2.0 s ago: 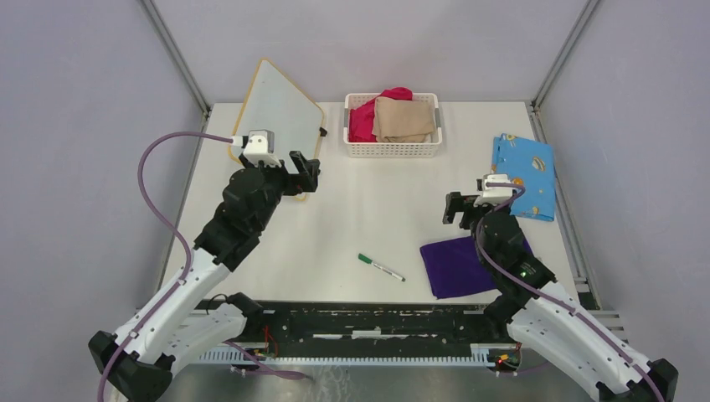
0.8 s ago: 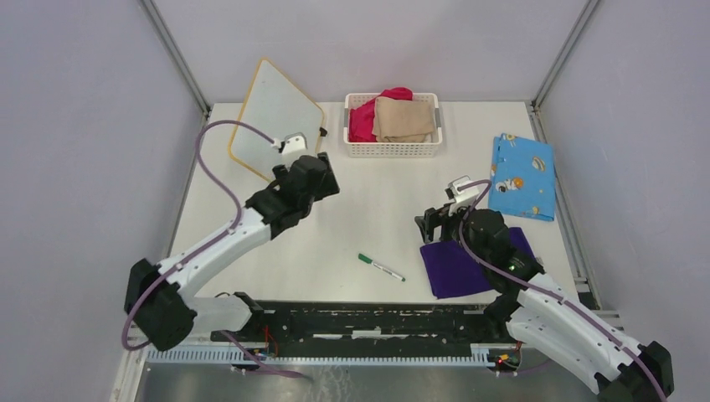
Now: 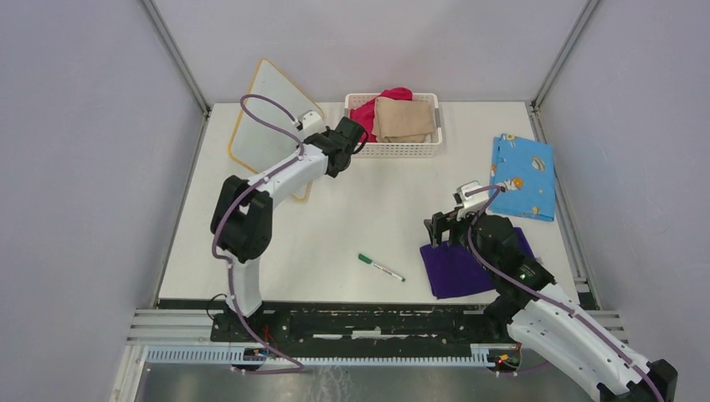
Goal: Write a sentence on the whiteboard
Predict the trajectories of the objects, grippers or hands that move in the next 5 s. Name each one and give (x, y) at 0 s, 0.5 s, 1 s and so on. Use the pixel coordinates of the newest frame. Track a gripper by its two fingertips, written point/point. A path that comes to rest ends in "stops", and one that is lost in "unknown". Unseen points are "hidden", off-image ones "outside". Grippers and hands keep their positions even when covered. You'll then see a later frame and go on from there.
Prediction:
yellow-framed whiteboard: (278, 130) (278, 130) (278, 130) (278, 130) (278, 130) (273, 133) (271, 148) (272, 167) (282, 176) (296, 174) (302, 174)
robot's left gripper: (313, 166)/(327, 156) (313, 175)/(324, 165) (313, 173)/(323, 164) (310, 172)/(318, 164) (309, 173)/(314, 169) (299, 183)/(303, 180) (284, 205)/(287, 203) (285, 227)/(288, 225) (295, 238)/(299, 236) (307, 234)/(311, 233) (305, 231)/(334, 225)

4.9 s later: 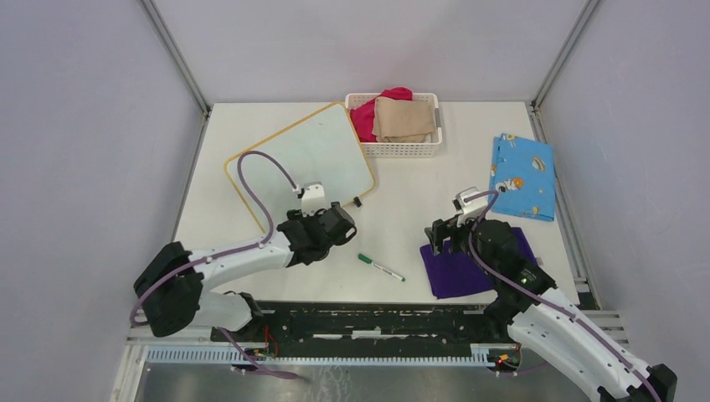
yellow-framed whiteboard: (302, 174) (302, 174) (302, 174) (302, 174) (302, 174) (302, 174) (302, 174) (303, 172) (328, 178) (357, 171) (365, 164)
robot's left gripper: (306, 231)/(334, 226) (309, 185)/(342, 187) (307, 155)/(344, 166) (299, 162)/(335, 175) (293, 161)/(330, 172) stops
robot's right gripper: (426, 229)/(453, 216) (402, 228)/(426, 213) (396, 210)/(423, 197) (386, 222)/(410, 206) (364, 218)/(383, 203) (353, 211)/(369, 199) (350, 205)/(362, 198) (355, 201)/(358, 198) (380, 214)/(384, 212) (398, 216)/(402, 215) (403, 213)/(406, 212)

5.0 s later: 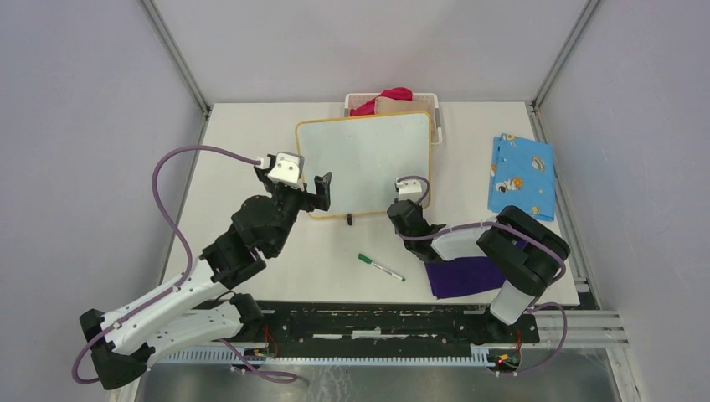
white marker pen: (383, 268) (383, 268) (383, 268) (383, 268) (383, 268) (387, 267) (396, 253) (398, 254) (398, 261) (399, 266) (399, 269)
green marker cap: (365, 259) (365, 259) (365, 259) (365, 259) (365, 259) (370, 258) (380, 242) (381, 244) (381, 252) (380, 257) (380, 262)
robot's left gripper: (293, 163)/(330, 172) (293, 163)/(329, 172) (291, 162)/(328, 172) (300, 163)/(336, 177) (301, 164)/(337, 178) (301, 164)/(337, 178) (324, 169)/(357, 187) (369, 216)/(383, 249) (380, 247)/(383, 276) (382, 254)/(384, 275) (384, 263)/(384, 269)
robot's right gripper: (403, 213)/(406, 212) (403, 219)/(418, 216) (403, 233)/(423, 224) (388, 273)/(398, 257) (387, 275)/(393, 262) (392, 268)/(392, 268) (403, 259)/(403, 259) (408, 258)/(408, 258) (408, 266)/(408, 266) (407, 270)/(407, 270) (406, 272)/(406, 272)

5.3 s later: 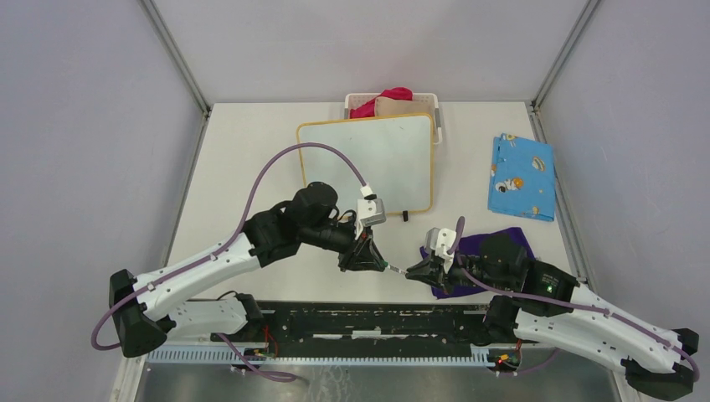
white marker pen: (399, 271) (396, 260) (384, 228) (377, 224) (381, 243) (379, 247) (370, 240) (363, 240) (371, 252) (379, 261) (381, 260)
green marker cap: (380, 264) (377, 257) (359, 232) (348, 230) (352, 245) (348, 248) (337, 244) (328, 244) (343, 252) (355, 257) (353, 255)
robot's left gripper: (384, 265)/(384, 268) (380, 260)/(381, 264) (359, 224)/(361, 228) (361, 232)/(362, 236) (359, 247)/(359, 252) (360, 246)/(360, 251) (366, 236)/(366, 241) (340, 242)/(341, 248) (354, 259)/(354, 264) stops
robot's right gripper: (405, 273)/(405, 273) (402, 278)/(408, 251) (405, 257)/(416, 228) (408, 250)/(418, 213) (414, 251)/(424, 212) (402, 261)/(408, 221) (388, 257)/(392, 221) (430, 248)/(438, 208) (384, 261)/(387, 229) (374, 273)/(374, 245) (368, 266)/(368, 263)

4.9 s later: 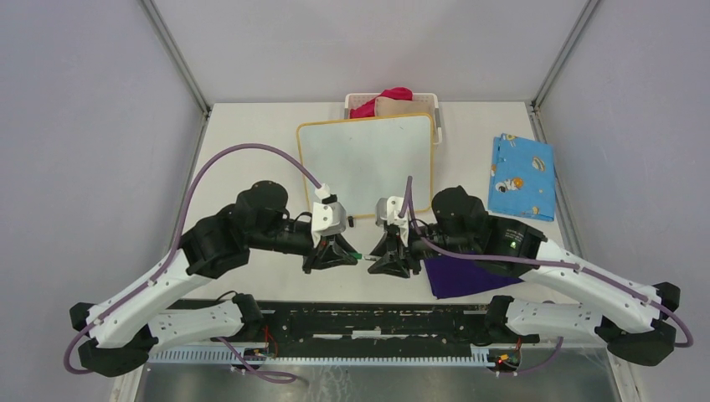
white marker pen: (379, 259) (390, 264) (419, 242) (443, 224) (444, 226) (446, 229) (446, 229) (442, 231) (430, 238) (417, 244) (410, 248)
green marker cap: (355, 257) (342, 249) hidden hidden hidden hidden hidden (374, 280) stops
robot's left gripper: (358, 256)/(358, 261) (347, 248)/(347, 253) (354, 245)/(355, 249) (363, 275)/(363, 279) (377, 273)/(379, 275) (375, 276)/(377, 278) (374, 273)/(378, 278) (364, 252)/(374, 261) (323, 216)/(352, 224) (328, 228)/(355, 237) (354, 219)/(369, 242)
robot's right gripper: (368, 270)/(368, 259) (385, 268)/(385, 267) (419, 236)/(420, 235) (438, 227)/(439, 226) (437, 232)/(438, 231) (439, 232)/(440, 232) (439, 233)/(440, 232) (439, 233)/(440, 233) (440, 232)/(441, 232) (424, 243)/(425, 242) (390, 251)/(390, 250)

